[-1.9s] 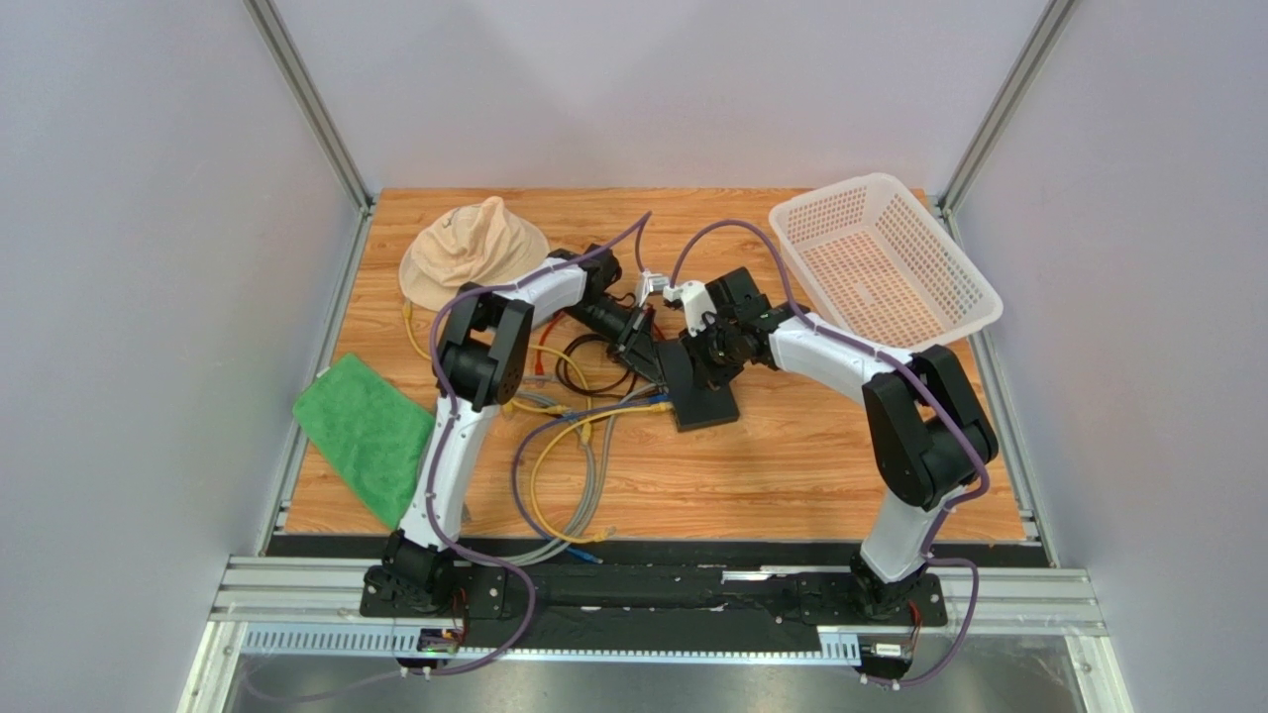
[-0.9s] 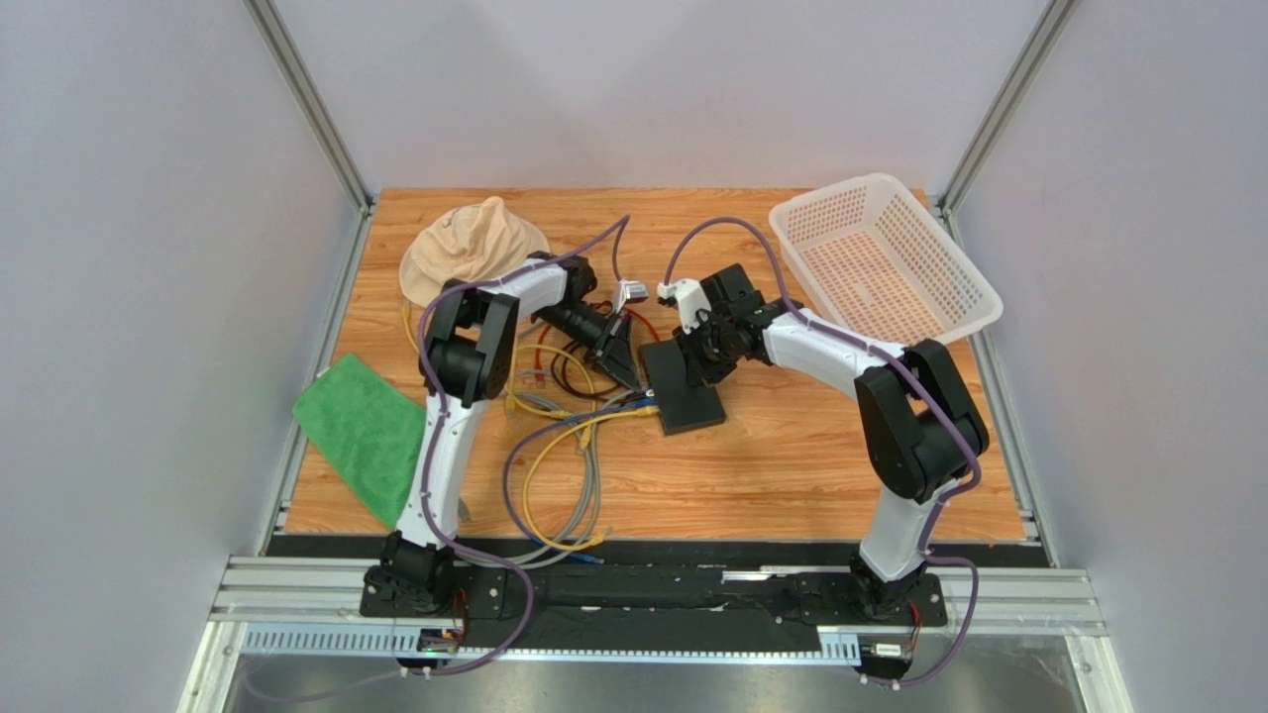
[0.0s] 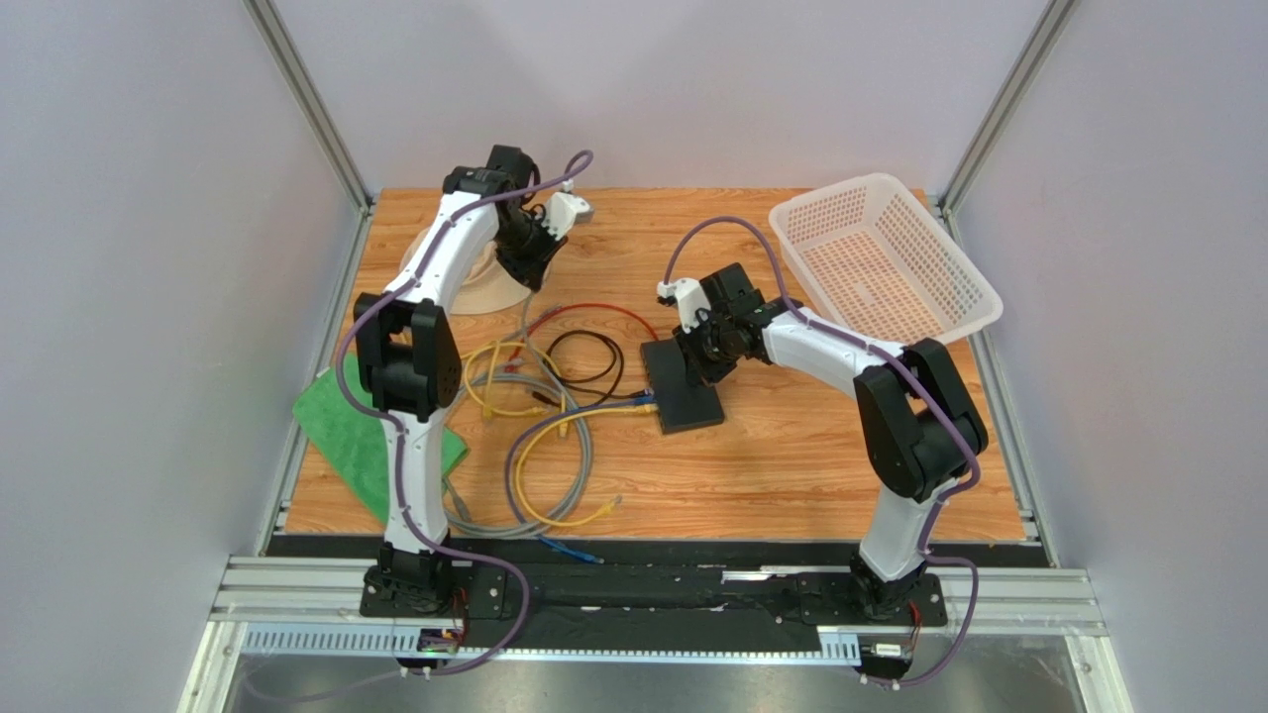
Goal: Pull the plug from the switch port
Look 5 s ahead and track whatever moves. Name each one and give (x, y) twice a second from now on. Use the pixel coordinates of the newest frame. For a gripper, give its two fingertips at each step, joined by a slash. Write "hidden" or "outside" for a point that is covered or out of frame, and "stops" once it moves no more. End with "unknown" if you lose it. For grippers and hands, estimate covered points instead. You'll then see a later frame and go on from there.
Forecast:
yellow ethernet cable: (567, 461) (586, 483) (588, 483) (588, 483) (590, 483) (590, 483) (590, 483) (591, 483) (598, 483) stops
yellow ethernet cable: (497, 376) (497, 349) stops
left gripper: (533, 291)/(539, 287) (529, 266)/(545, 264) (613, 330)/(627, 328) (631, 368)/(643, 363) (642, 387)/(652, 382) (645, 392)/(654, 386) (646, 392)/(654, 386) (648, 392)/(654, 386) (652, 390)/(658, 384) (651, 389)/(657, 384) (642, 385)/(648, 380)

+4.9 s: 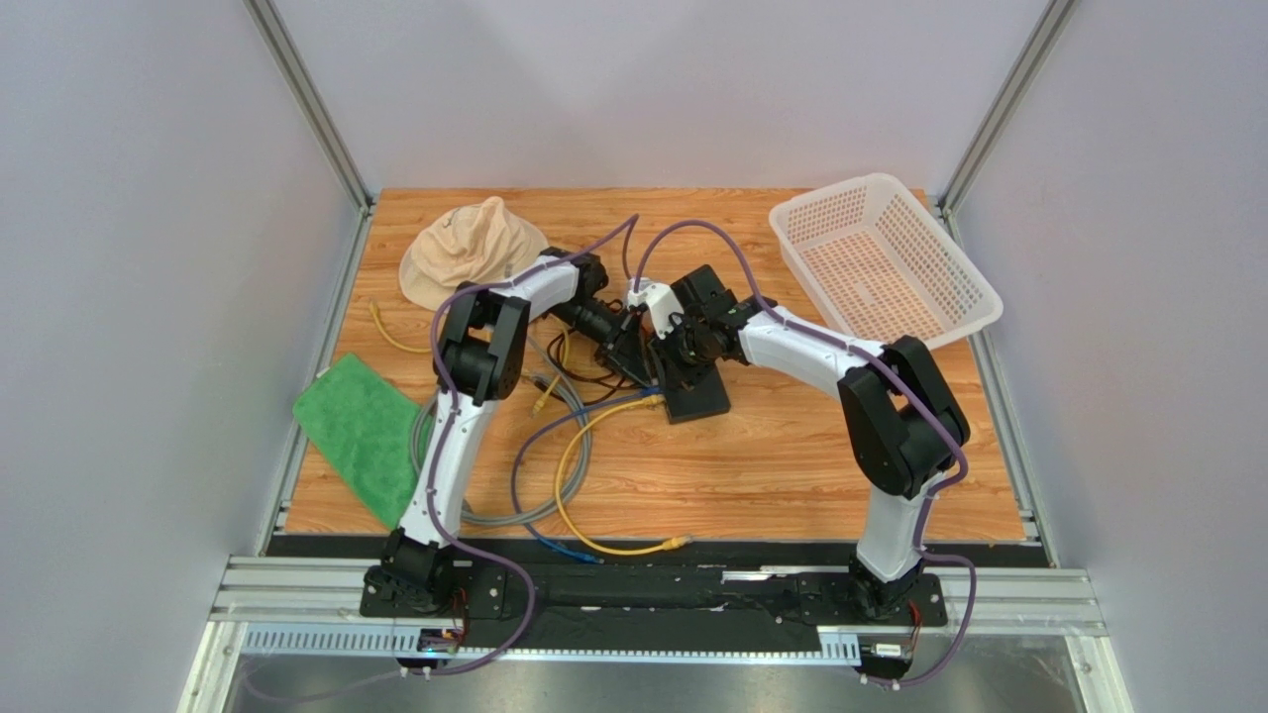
black cable: (584, 360) (575, 357) (553, 353) (539, 351) stops
left gripper: (646, 386)/(652, 380) (624, 380)/(630, 376) (577, 301)/(586, 299) (572, 255)/(586, 253) (608, 322)/(622, 319) (632, 363)/(644, 358) (643, 382)/(654, 376) (649, 390)/(659, 384) (653, 390)/(661, 384) (651, 390)/(658, 384) (647, 380)/(655, 376)

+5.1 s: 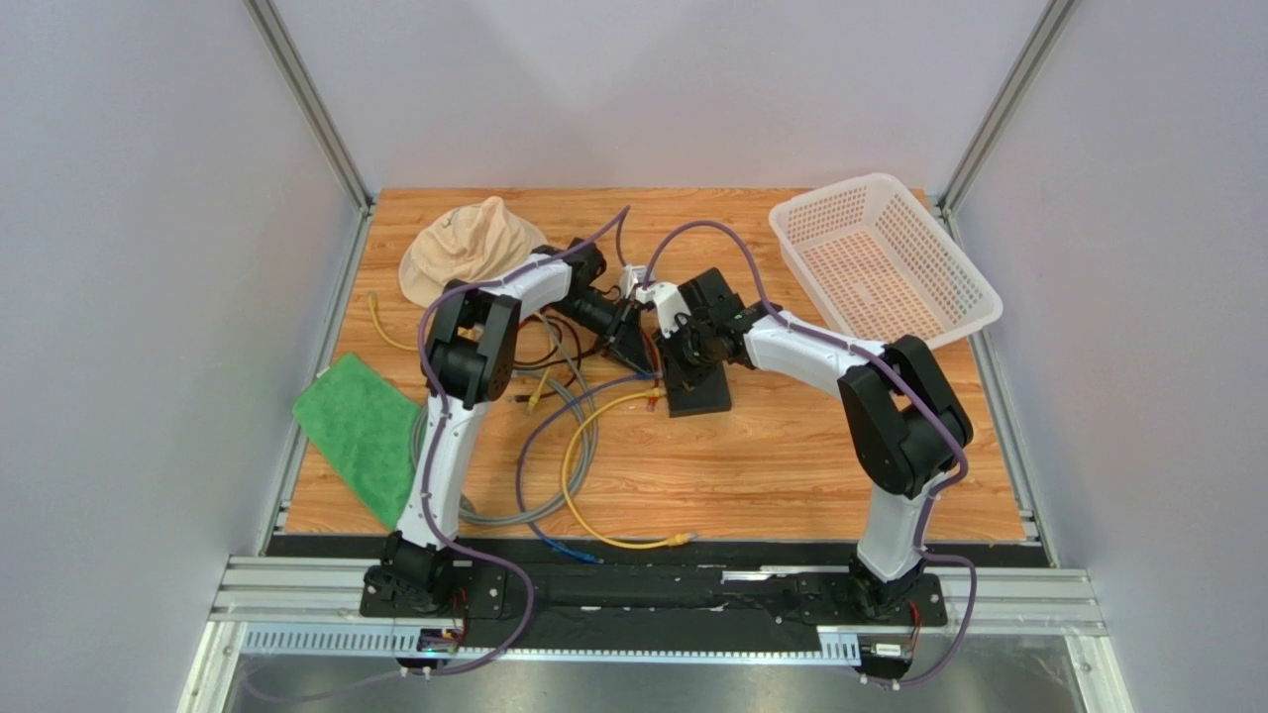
blue ethernet cable: (563, 459) (563, 452) (538, 411) stops
yellow ethernet cable: (608, 475) (610, 477) (615, 479) (616, 479) (616, 479) (616, 478) (616, 471) (616, 471) (617, 472) (622, 474) (634, 476)
left gripper: (646, 376)/(654, 372) (626, 351)/(632, 347) (545, 263)/(558, 262) (592, 242)/(625, 230) (632, 356)/(647, 357) (628, 341)/(642, 345) (602, 280)/(616, 285) (647, 329)/(662, 330) (654, 375)/(667, 371) (658, 389)/(670, 383) (661, 392)/(671, 386)
right gripper: (678, 382)/(691, 386) (676, 382)/(689, 386) (674, 379)/(688, 383) (721, 346)/(735, 352) (727, 379)/(741, 383) (729, 387)/(743, 390) (729, 386)/(743, 390) (716, 375)/(730, 379) (722, 389)/(736, 393) (726, 396)/(740, 400) (732, 403)/(746, 406)

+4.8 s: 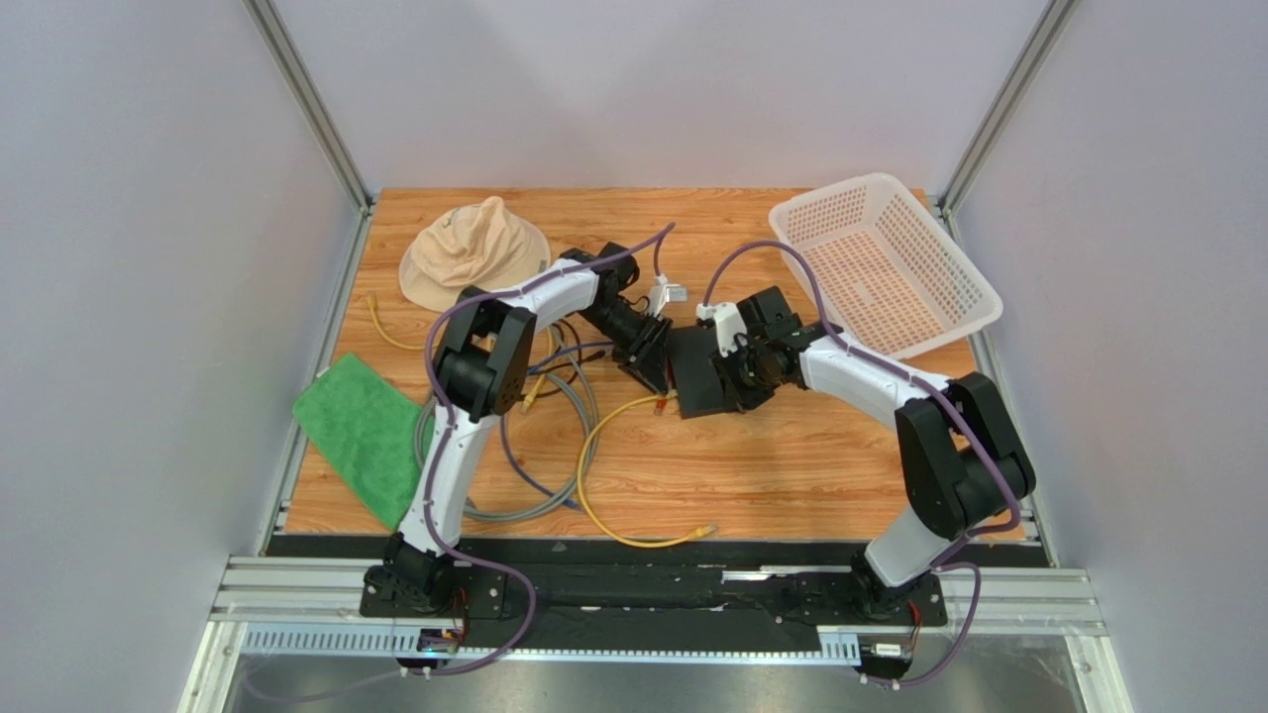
yellow ethernet cable: (626, 475) (651, 478) (660, 481) (646, 481) (630, 478) (622, 475) (618, 476) (626, 481) (628, 480) (628, 473) (625, 466)
right gripper: (731, 406)/(745, 410) (732, 395)/(749, 397) (722, 340)/(751, 378) (720, 348)/(737, 381) (714, 379)/(726, 395) (713, 385)/(725, 398) (714, 383)/(725, 397) (716, 377)/(726, 390) (704, 368)/(720, 376) (697, 366)/(713, 370) (693, 363)/(709, 369)

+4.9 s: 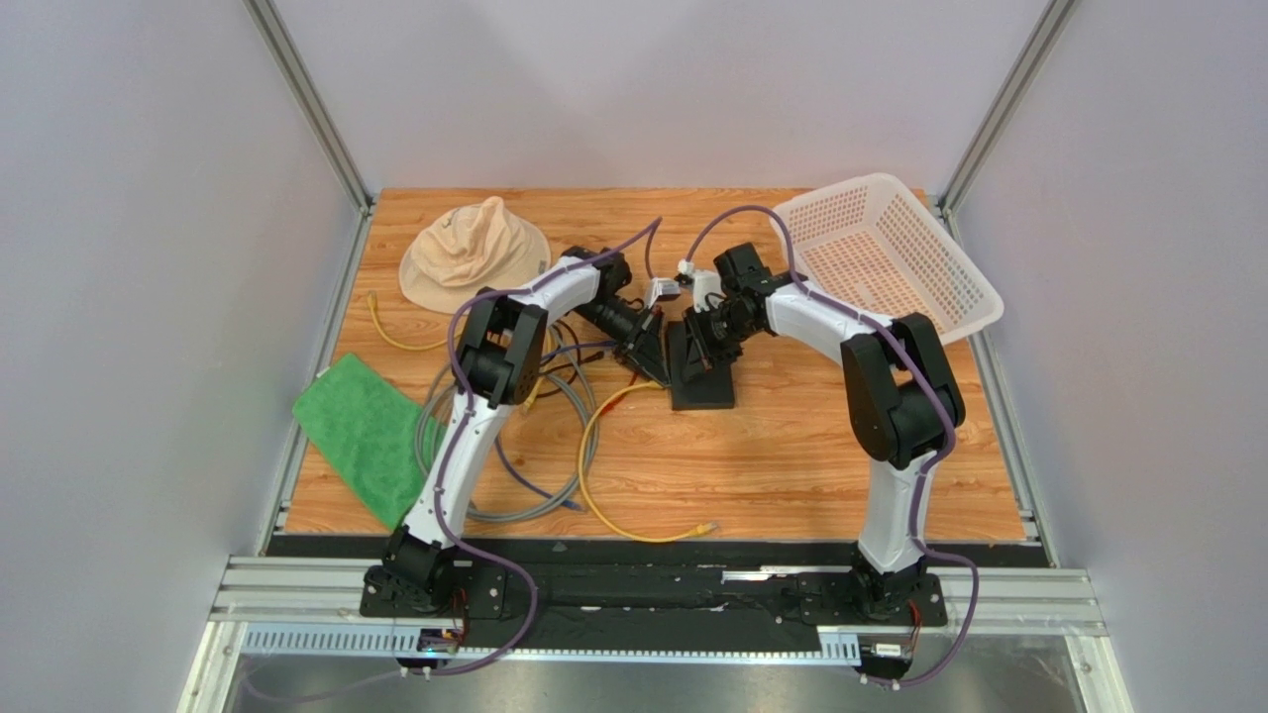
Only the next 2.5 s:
yellow ethernet cable: (626, 469) (611, 440) (569, 383) (520, 351) (489, 350) (475, 349)
left gripper: (662, 386)/(670, 382) (637, 362)/(644, 358) (572, 296)/(580, 293) (507, 275)/(534, 246) (489, 271)/(532, 217) (491, 255)/(535, 196)
right gripper: (693, 362)/(709, 368) (689, 365)/(705, 371) (707, 346)/(723, 347) (736, 283)/(753, 288) (762, 242)/(783, 248) (775, 238)/(798, 240)

